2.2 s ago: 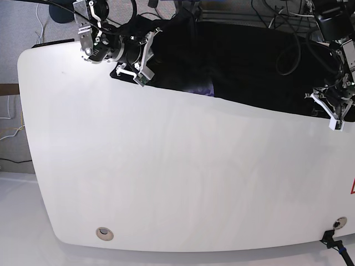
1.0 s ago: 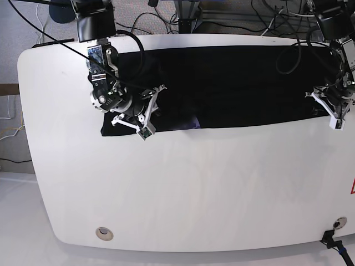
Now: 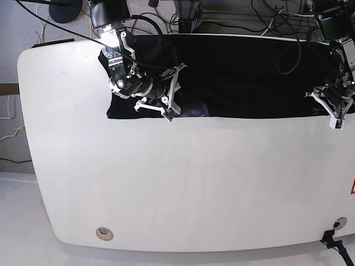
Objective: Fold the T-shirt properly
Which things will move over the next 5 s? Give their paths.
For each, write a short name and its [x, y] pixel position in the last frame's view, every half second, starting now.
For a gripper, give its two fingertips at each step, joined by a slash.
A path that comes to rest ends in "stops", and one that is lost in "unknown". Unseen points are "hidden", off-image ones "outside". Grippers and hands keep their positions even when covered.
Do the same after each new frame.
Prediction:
black T-shirt with sun print: [223, 76] [222, 75] [222, 75] [221, 79] [218, 88] [215, 97] [213, 103] [212, 104] [210, 105] [208, 108] [207, 108]
robot's left gripper: [322, 118]/[313, 116] [322, 118]/[313, 117] [322, 118]/[312, 117] [321, 125]/[314, 124] [301, 98]/[301, 98] [285, 108]/[285, 108] [278, 111]/[278, 111] [346, 116]/[333, 117] [344, 97]/[331, 101] [325, 109]/[313, 112] [316, 115]/[314, 115]
robot's right gripper: [183, 94]/[176, 99] [195, 98]/[188, 103] [207, 76]/[201, 81] [173, 95]/[166, 99] [171, 83]/[170, 83] [164, 97]/[163, 97] [143, 117]/[142, 117] [143, 118]/[142, 118] [144, 116]/[143, 117] stops

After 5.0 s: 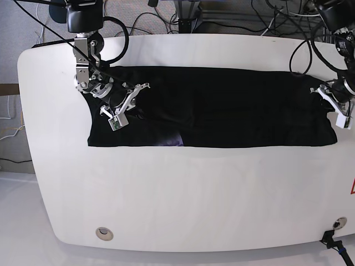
black T-shirt with sun print: [207, 108] [179, 108] [171, 107] [172, 104] [172, 101] [172, 98] [172, 98] [172, 98] [179, 99] [208, 112] [218, 111]
robot's left gripper: [316, 115]/[314, 115] [239, 116]/[238, 116] [206, 111]/[200, 106] [226, 129]/[220, 123] [252, 120]/[245, 115] [250, 114]/[243, 109] stops
robot's right gripper: [143, 115]/[143, 115] [144, 115]/[144, 115] [145, 115]/[145, 115] [148, 115]/[147, 115] [150, 108]/[143, 111] [97, 128]/[72, 126] [90, 98]/[73, 91] [121, 103]/[104, 99] [127, 104]/[125, 104] [196, 130]/[195, 131] [237, 112]/[230, 117]

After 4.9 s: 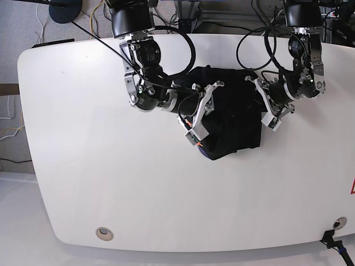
black T-shirt with sun print: [217, 111] [219, 110] [219, 106] [220, 106] [218, 110] [214, 119] [217, 120] [210, 124] [204, 125] stops
robot's left gripper: [250, 112]/[243, 108] [263, 125]/[256, 121] [328, 158]/[319, 156] [274, 126]/[266, 122] [234, 102]/[234, 101] [236, 138]/[236, 137] [238, 129]/[238, 129] [230, 121]/[230, 121] [236, 127]/[236, 127] [274, 148]/[274, 148] [283, 91]/[282, 91]
robot's right gripper: [233, 117]/[231, 119] [240, 124]/[227, 132] [252, 152]/[238, 161] [206, 149]/[193, 155] [207, 141]/[207, 141] [184, 122]/[183, 122] [190, 156]/[190, 156] [189, 139]/[188, 139] [179, 137]/[178, 137] [146, 147]/[145, 147] [119, 87]/[119, 87]

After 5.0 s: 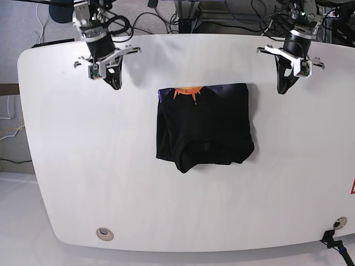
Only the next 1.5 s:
robot's left gripper: [283, 91]/[282, 91] [278, 30]/[277, 30] [270, 3]/[270, 3] [248, 0]/[248, 0]
robot's right gripper: [119, 87]/[119, 87] [117, 21]/[116, 21] outside outside

